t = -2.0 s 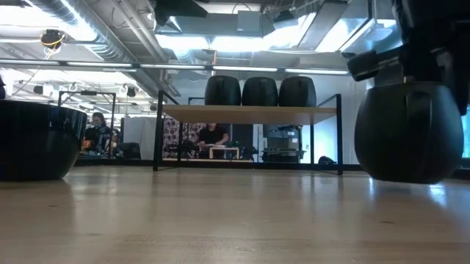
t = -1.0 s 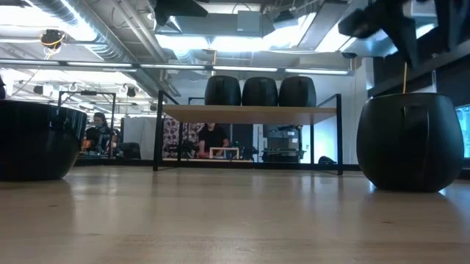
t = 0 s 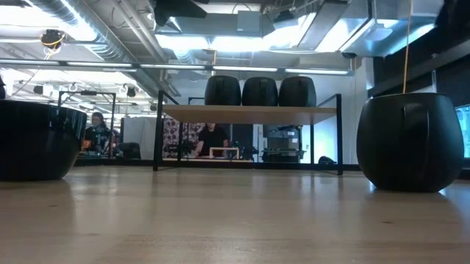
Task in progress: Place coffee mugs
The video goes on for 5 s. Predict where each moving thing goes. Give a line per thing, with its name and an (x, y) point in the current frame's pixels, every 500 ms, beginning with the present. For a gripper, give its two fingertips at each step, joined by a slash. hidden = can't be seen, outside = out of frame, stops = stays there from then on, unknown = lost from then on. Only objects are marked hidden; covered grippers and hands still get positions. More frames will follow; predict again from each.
black mug with pale rim: (410, 142) (410, 142) (410, 143) (409, 143) (403, 143) (386, 143) (388, 143) (386, 143) stops
robot's right gripper: outside/(462, 17) outside/(463, 85) (426, 125)/(422, 132) (384, 136)/(388, 140) (361, 134)/(363, 136) (383, 141)/(386, 144) (388, 134)/(391, 138) (391, 120)/(393, 124) (377, 123)/(384, 130) (349, 129)/(358, 132) (348, 136)/(348, 136)

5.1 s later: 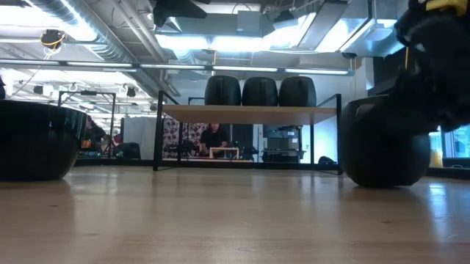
black mug with pale rim: (385, 142) (393, 95) (375, 80) (354, 61) (332, 57) (315, 71) (311, 82) stops
robot's right gripper: (349, 129)/(350, 130) (370, 68)/(370, 68) (367, 44)/(367, 44) (349, 29)/(349, 30) (330, 23)/(330, 23) (311, 53)/(311, 53) (308, 66)/(308, 67) (308, 69)/(308, 69) (308, 71)/(308, 72) (310, 72)/(309, 75) (313, 70)/(312, 75)

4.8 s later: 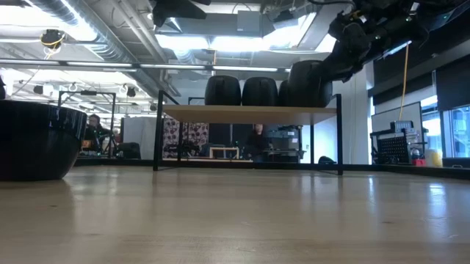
robot's left gripper: (207, 16)/(210, 4) (207, 16)/(210, 4) (207, 16)/(210, 4) (207, 16)/(210, 4) (206, 11)/outside (139, 52)/(139, 39) (50, 78)/(47, 72) outside outside outside outside
robot's right gripper: (310, 72)/(310, 77) (319, 74)/(319, 78) (327, 74)/(327, 78) (336, 67)/(336, 74) (351, 46)/(349, 59) (361, 70)/(360, 82) (353, 91)/(353, 102) (358, 97)/(357, 108) (355, 99)/(354, 109) (369, 102)/(366, 113) outside/(462, 105)

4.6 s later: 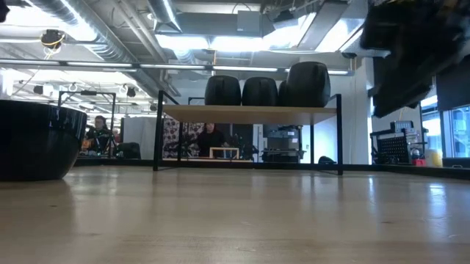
black mug with orange rim: hidden hidden (257, 89) (263, 106) (268, 117) (271, 120) (260, 125) (241, 132) (233, 135) stops
robot's left gripper: outside (10, 48)/(9, 46) (211, 81)/(212, 80) (242, 125)/(243, 125) (246, 130)/(247, 130) (247, 132)/(249, 132) (229, 128)/(230, 128) (214, 131)/(217, 130) (225, 117)/(232, 114) (197, 13)/outside (170, 58)/(168, 52)
robot's right gripper: (381, 99)/(376, 111) outside outside outside outside outside outside outside outside outside outside/(442, 47)

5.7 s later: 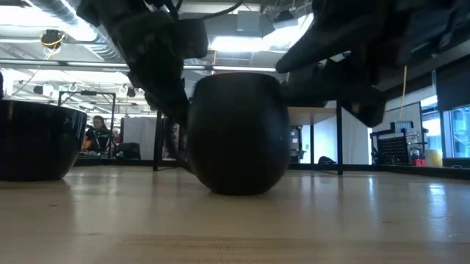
black mug with orange rim: (234, 134) (223, 135) (224, 135) (227, 135) (236, 134) (251, 136) (250, 136) (250, 136) (248, 134) (248, 75) (256, 61)
robot's left gripper: (193, 129)/(193, 125) (180, 124)/(178, 118) (171, 101)/(167, 91) (190, 124)/(189, 120) (192, 113)/(190, 106) (186, 90)/(183, 81) (186, 92)/(184, 82) (182, 92)/(181, 81) (142, 56)/(139, 42) outside outside
robot's right gripper: (273, 71)/(280, 97) (265, 103)/(275, 118) (287, 52)/(291, 73) (290, 84)/(294, 102) (266, 105)/(276, 114) (307, 53)/(310, 69) (321, 107)/(323, 117) (295, 130)/(288, 132) (294, 147)/(292, 147) (277, 75)/(280, 77) (273, 50)/(277, 52)

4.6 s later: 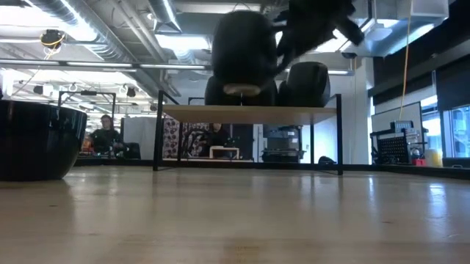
black mug with orange rim: (248, 54) (258, 64) (262, 72) (265, 80) stops
robot's left gripper: outside outside outside outside outside outside outside outside outside outside (60, 28)/(42, 7)
robot's right gripper: (277, 54)/(280, 56) (274, 57)/(278, 58) (279, 69)/(283, 70) (279, 77)/(283, 78) (279, 78)/(283, 79) (277, 75)/(283, 77) (272, 75)/(287, 79) (274, 65)/(288, 69) (271, 45)/(285, 52) outside/(263, 12) (234, 26)/(249, 42)

